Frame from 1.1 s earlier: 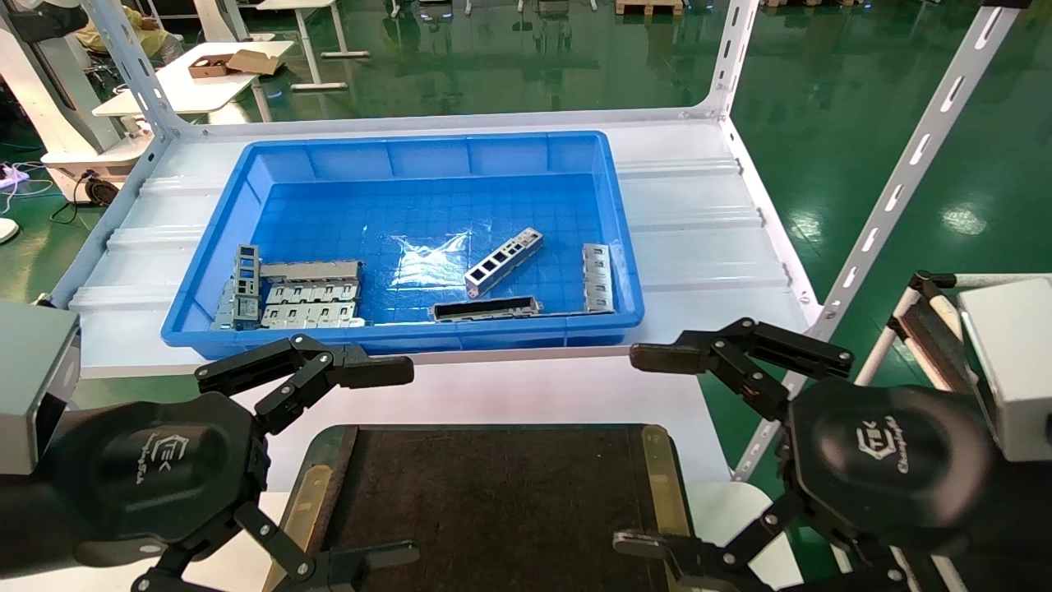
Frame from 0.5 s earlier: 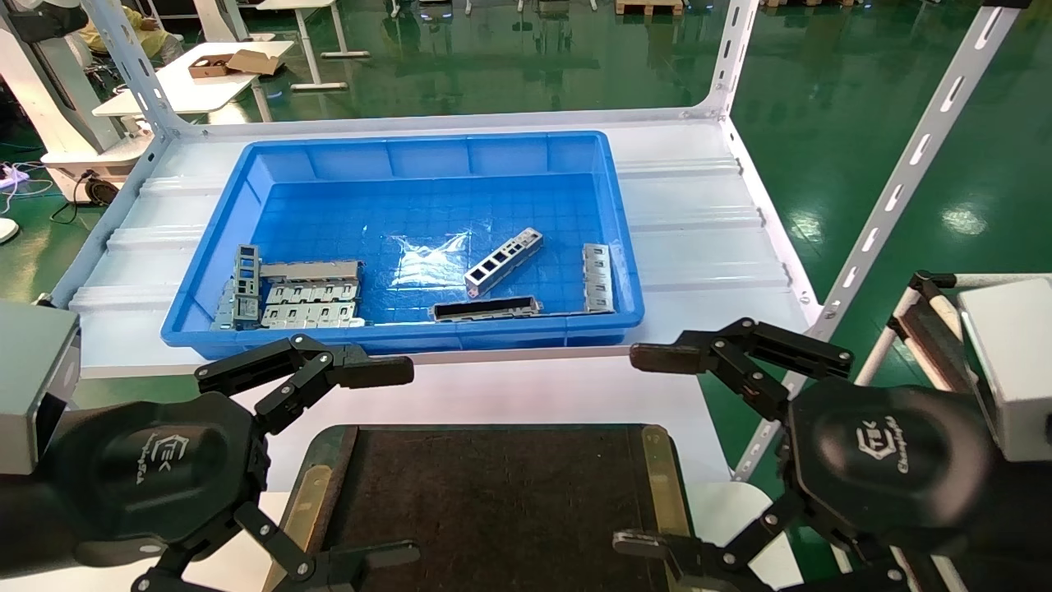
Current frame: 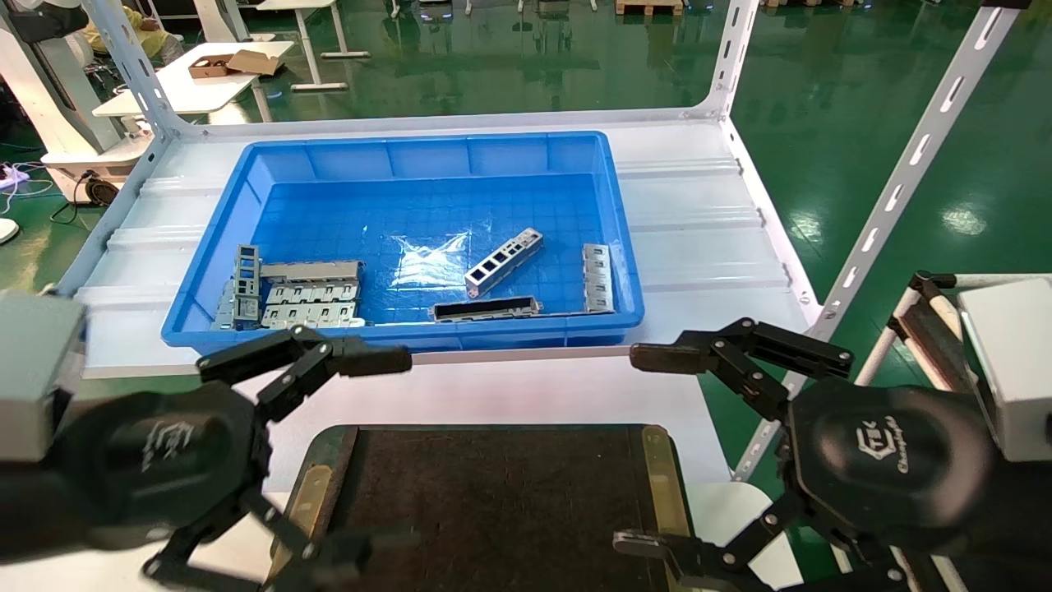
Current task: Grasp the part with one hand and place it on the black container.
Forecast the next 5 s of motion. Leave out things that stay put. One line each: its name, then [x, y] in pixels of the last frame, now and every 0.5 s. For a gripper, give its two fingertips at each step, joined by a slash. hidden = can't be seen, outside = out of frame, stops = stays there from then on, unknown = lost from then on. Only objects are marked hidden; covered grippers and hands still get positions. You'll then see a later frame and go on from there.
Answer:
perforated silver metal bracket: [503, 263] [503, 263] [503, 263] [503, 263] [503, 263] [506, 264] [513, 266] [521, 266] [530, 209] [540, 215] [551, 368]
robot's left gripper: [403, 501]/[397, 366] [463, 352]/[435, 266] [505, 276]/[469, 222] [512, 270]/[473, 228] [512, 269]/[470, 236] [510, 281]/[475, 254] [511, 276]/[492, 262] [513, 264]/[504, 258] [521, 202]/[511, 196] [524, 204]/[515, 198] [528, 374]/[522, 362]
robot's right gripper: [631, 543]/[631, 355] [631, 543]/[631, 355] [631, 543]/[631, 355] [631, 543]/[631, 355] [630, 541]/[630, 356] [617, 521]/[619, 368] [600, 479]/[603, 398] [595, 447]/[596, 425] stops

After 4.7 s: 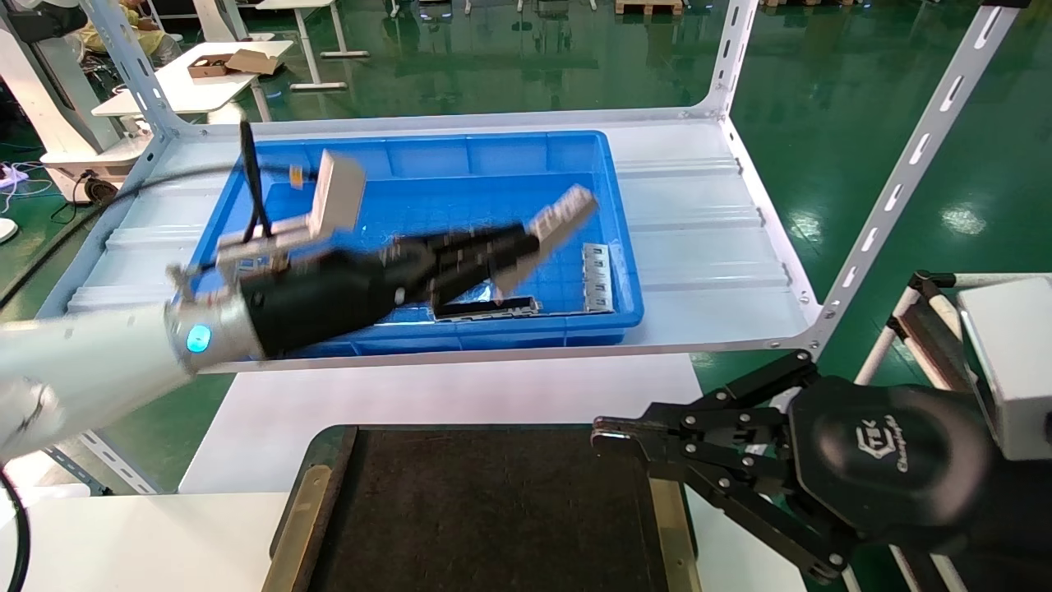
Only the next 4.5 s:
perforated silver metal bracket: [544, 242] [556, 452] [503, 509] [478, 527] stops
robot's left gripper: [529, 257]/[521, 249] [516, 449]/[511, 437] [482, 537]/[474, 530] [457, 525]/[448, 524] [467, 521]/[457, 522] [465, 519]/[455, 521] [469, 519]/[458, 521] [484, 510]/[459, 511] [484, 532]/[444, 515] [449, 562]/[410, 517]
robot's right gripper: [595, 441]/[595, 431] [595, 441]/[595, 431] [594, 441]/[595, 431] [594, 441]/[595, 431] [594, 441]/[595, 431] [594, 441]/[595, 431] [595, 445]/[595, 428] [598, 471]/[600, 404] [615, 517]/[617, 371] [629, 540]/[629, 357]

